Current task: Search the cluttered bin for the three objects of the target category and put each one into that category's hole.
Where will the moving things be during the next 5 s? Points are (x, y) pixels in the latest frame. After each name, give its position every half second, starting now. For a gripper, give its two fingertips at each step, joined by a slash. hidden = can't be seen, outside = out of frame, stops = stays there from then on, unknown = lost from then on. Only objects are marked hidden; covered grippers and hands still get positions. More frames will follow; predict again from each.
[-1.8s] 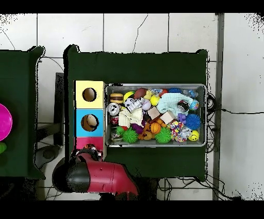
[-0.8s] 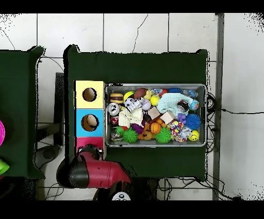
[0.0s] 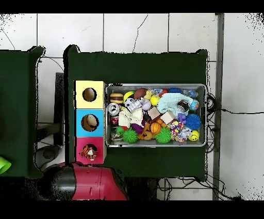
gripper: (85, 165)/(85, 165) (84, 162)/(84, 162) (92, 148)/(92, 148) (96, 148)/(96, 148) (99, 148)/(99, 148) (99, 148)/(99, 148) (96, 152)/(96, 152) (87, 170)/(87, 170) (87, 167)/(87, 167) (93, 154)/(93, 154) (96, 149)/(96, 149)

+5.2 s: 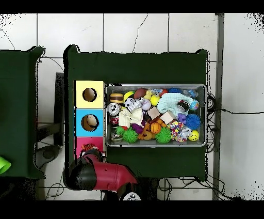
gripper: (97, 148)/(97, 148) (97, 149)/(97, 149) (88, 168)/(88, 168) (85, 174)/(85, 174) (88, 153)/(88, 153) (90, 153)/(90, 153) (92, 155)/(92, 155) (91, 155)/(91, 155) (92, 155)/(92, 155) (92, 155)/(92, 155) (93, 148)/(93, 148)

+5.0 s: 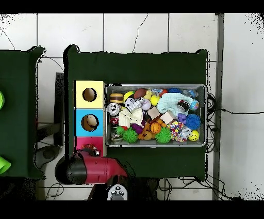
gripper: (93, 149)/(93, 149) (95, 145)/(95, 145) (94, 145)/(94, 145) (92, 152)/(92, 152) (110, 144)/(110, 144) (138, 131)/(147, 132) (140, 127)/(149, 126) (135, 127)/(144, 125) (140, 128)/(148, 125) (144, 126)/(152, 123) (145, 128)/(152, 125)

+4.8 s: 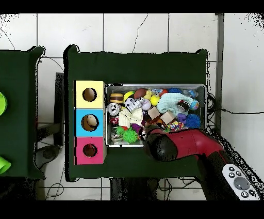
gripper: (146, 127)/(153, 124) (142, 130)/(149, 126) (140, 131)/(147, 127) (146, 128)/(152, 124) (147, 130)/(154, 126) (149, 139)/(155, 135) (150, 141)/(156, 138) (151, 138)/(157, 135) (149, 138)/(156, 136) (146, 139)/(153, 137) (143, 136)/(150, 134)

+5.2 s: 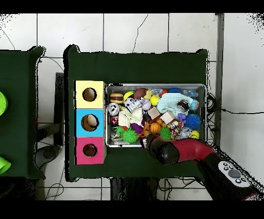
small orange basketball: (155, 128) (155, 128) (155, 128) (155, 128) (156, 128) (156, 128) (156, 128) (156, 128) (156, 129) (156, 132) (156, 133)
green bowl: (1, 103) (1, 103) (1, 103) (1, 103) (1, 103) (1, 103) (1, 103) (2, 104) (4, 108) (6, 110) (6, 110)
gripper: (143, 136)/(150, 134) (138, 132)/(144, 129) (139, 133)/(139, 133) (141, 136)/(145, 134) (147, 140)/(153, 136) (150, 140)/(157, 137) (148, 139)/(155, 136) (150, 139)/(156, 135) (156, 140)/(162, 136) (165, 140)/(168, 138) (173, 141)/(173, 141)

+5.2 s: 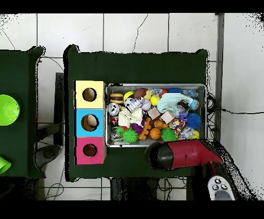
small tan-faced plush animal: hidden (133, 148) (115, 150) (97, 157) (97, 160) (92, 160) (89, 161) (91, 160) (90, 158) (90, 153) (91, 150)
gripper: (171, 148)/(171, 148) (143, 154)/(143, 154) (112, 145)/(112, 145) (95, 158)/(95, 158) (98, 161)/(98, 161) (91, 161)/(91, 161) (88, 162)/(88, 162) (91, 160)/(91, 160) (90, 159)/(90, 159) (89, 153)/(89, 153) (87, 148)/(95, 149)

